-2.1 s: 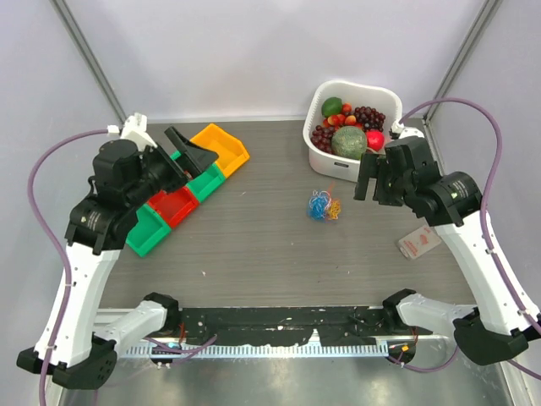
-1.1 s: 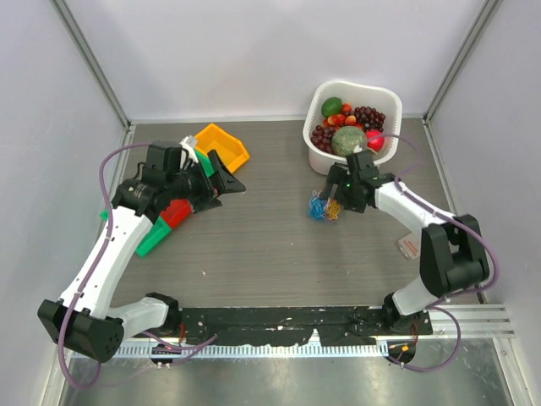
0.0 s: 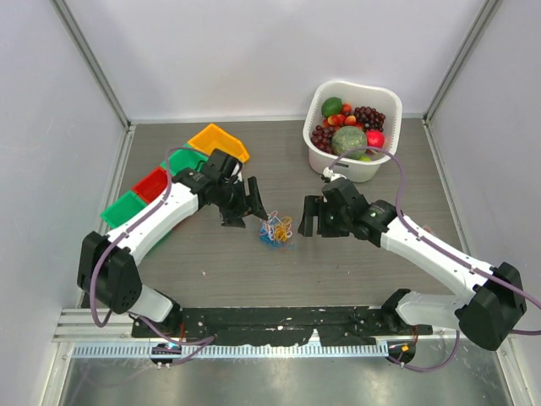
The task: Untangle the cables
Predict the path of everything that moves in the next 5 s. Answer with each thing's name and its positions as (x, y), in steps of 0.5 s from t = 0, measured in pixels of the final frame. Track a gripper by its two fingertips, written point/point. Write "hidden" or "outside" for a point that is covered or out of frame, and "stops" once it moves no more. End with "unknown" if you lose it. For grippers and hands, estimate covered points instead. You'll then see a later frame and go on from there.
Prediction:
orange cable: (276, 228) (276, 228) (272, 219) (275, 204) (286, 185) (298, 175) (301, 165) (307, 148) (290, 138) (264, 200) (271, 211)
blue cable: (272, 235) (272, 235) (266, 228) (268, 216) (279, 216) (288, 223) (288, 223) (289, 223) (289, 223) (305, 222) (338, 215)
tangle of yellow, white and blue cables: (276, 229) (276, 229) (263, 224) (263, 211) (278, 207) (292, 213) (293, 212) (292, 212) (292, 214) (308, 213) (341, 208)
robot's left gripper: (246, 225)/(267, 218) (256, 228)/(257, 228) (271, 208)/(271, 208) (285, 193)/(285, 193) (297, 146)/(297, 146) (301, 135)/(301, 135) (307, 114)/(307, 113) (287, 79)/(287, 79) (280, 99)/(280, 99) (257, 161)/(257, 160) (269, 175)/(269, 175)
robot's right gripper: (300, 230)/(324, 231) (295, 240)/(317, 239) (275, 226)/(296, 228) (264, 207)/(281, 211) (294, 232)/(312, 236) (304, 224)/(324, 222) (290, 174)/(302, 174) (311, 209)/(312, 209) (285, 214)/(293, 214) (296, 213)/(303, 215) (303, 195)/(317, 192)

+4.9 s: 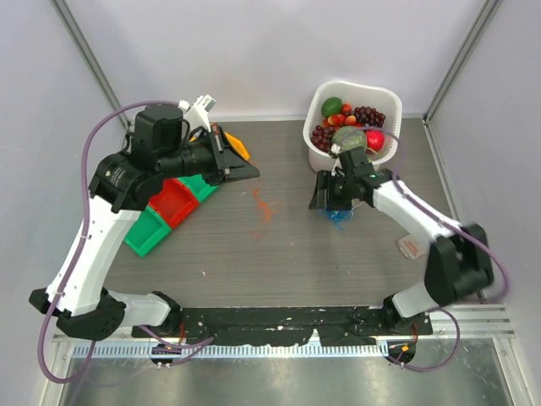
orange cable: (264, 209) (289, 216) (287, 210) (294, 220) (288, 210) (279, 202) (282, 194) (256, 192) (231, 177) (213, 148) (197, 142)
robot's left gripper: (258, 172)/(258, 172) (284, 179)/(284, 179) (288, 178)/(288, 178) (288, 182)/(289, 182) (289, 175)/(289, 175) (288, 155)/(288, 155) (278, 144)/(278, 144) (261, 142)/(261, 142) (209, 121)/(210, 121) (194, 105)/(194, 105) (176, 91)/(176, 91)
robot's right gripper: (310, 207)/(326, 209) (293, 194)/(302, 185) (281, 193)/(293, 185) (289, 189)/(303, 180) (277, 180)/(290, 175) (277, 198)/(284, 198) (299, 229)/(311, 228) (305, 235)/(322, 229) (313, 236)/(330, 232) (324, 234)/(343, 232) (328, 231)/(348, 230)

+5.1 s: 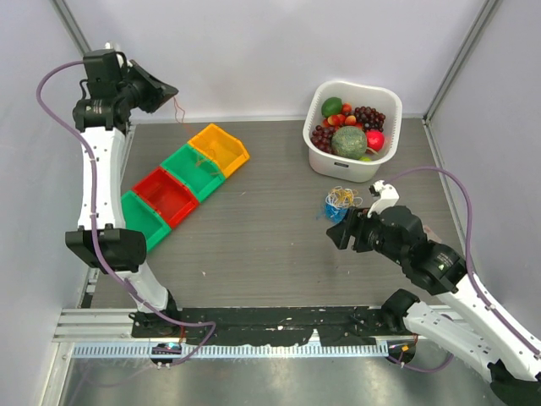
orange cable: (195, 142) (189, 138) (185, 128) (188, 147) (192, 160) (196, 173) stops
robot's left gripper: (175, 90)/(175, 90) (168, 80)/(168, 80) (165, 70)/(165, 70) (171, 91)/(171, 91) (172, 107)/(172, 107) (188, 157)/(189, 157) (192, 165)/(193, 165) (184, 172)/(201, 162) (179, 169)/(203, 154) (235, 240)/(259, 238) (241, 243)/(263, 239)
robot's right gripper: (328, 231)/(348, 230) (323, 227)/(343, 225) (320, 227)/(340, 224) (320, 227)/(340, 224) (320, 227)/(340, 224) (320, 226)/(341, 224) (324, 225)/(345, 223) (324, 226)/(345, 224) (325, 215)/(347, 218) (339, 192)/(356, 196) (295, 239)/(315, 237)

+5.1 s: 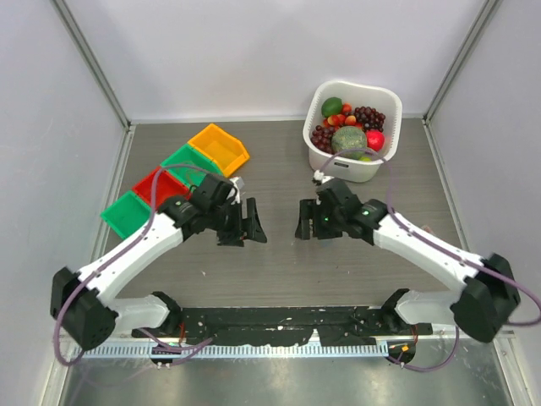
blue cable: hidden (327, 225) (326, 226) (314, 237) (270, 275) (260, 285) (260, 285) (260, 285) (260, 285) (260, 282) (263, 252)
tangle of yellow, white and blue cables: hidden (325, 216) (325, 217) (323, 222) (311, 241) (303, 241) (303, 252) stops
robot's left gripper: (244, 244)/(265, 239) (305, 230)/(314, 229) (310, 226)/(320, 225) (310, 227)/(310, 227) (309, 223)/(309, 223) (300, 225)/(300, 225) (275, 237)/(289, 237) (260, 265)/(277, 267) (261, 271)/(274, 272) (267, 269)/(267, 269) (261, 214)/(261, 214)
robot's right gripper: (297, 235)/(317, 234) (335, 224)/(343, 226) (345, 230)/(352, 232) (330, 231)/(346, 236) (302, 226)/(314, 232) (321, 223)/(336, 228) (320, 230)/(335, 235) (323, 229)/(338, 233) (324, 229)/(338, 232) (321, 233)/(336, 236) (290, 213)/(302, 212)

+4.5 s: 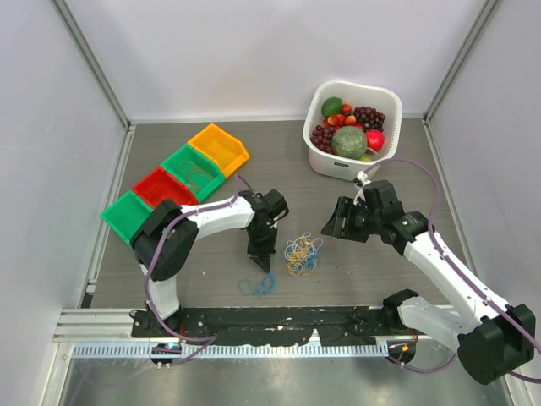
blue cable: (260, 285) (262, 255) (265, 224) (267, 199) (262, 198) (266, 199) (268, 198) (263, 192) (253, 184) (247, 179) (242, 176)
robot's left gripper: (268, 271)/(268, 271) (262, 220)/(262, 220) (258, 184)/(258, 184) (263, 177)/(263, 177) (261, 174)/(261, 174) (264, 176)/(264, 177) (267, 177)/(267, 177) (246, 164)/(246, 164) (186, 147)/(186, 147) (149, 140)/(150, 140) (142, 139)/(142, 139)
robot's right gripper: (323, 232)/(337, 235) (293, 218)/(305, 216) (279, 199)/(289, 199) (281, 198)/(289, 200) (289, 192)/(294, 185) (278, 206)/(281, 197) (273, 210)/(274, 206) (279, 203)/(279, 203) (298, 213)/(298, 213) (318, 209)/(318, 209) (325, 209)/(325, 209)

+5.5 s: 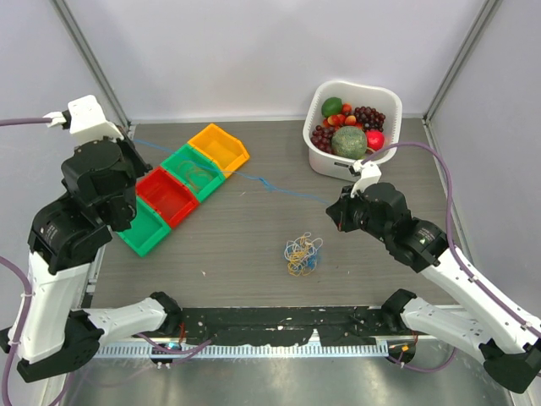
blue cable: (238, 174) (246, 182) hidden (165, 199) (164, 200) (167, 203) stops
robot's left gripper: (129, 140)/(130, 140) (151, 138)/(151, 138) (126, 129)/(126, 129) (124, 133)/(124, 133) (129, 154)/(129, 154) (144, 180)/(144, 180) (144, 199)/(169, 185) (241, 215)/(258, 211) (293, 251)/(304, 252) (301, 262)/(310, 263) (306, 259)/(306, 259)
robot's right gripper: (329, 209)/(329, 209) (312, 216)/(316, 215) (303, 219)/(317, 214) (310, 223)/(324, 218) (313, 223)/(327, 218) (312, 223)/(327, 219) (314, 223)/(328, 219) (310, 243)/(323, 241) (313, 256)/(321, 256) (310, 256)/(318, 256) (309, 258)/(318, 258)

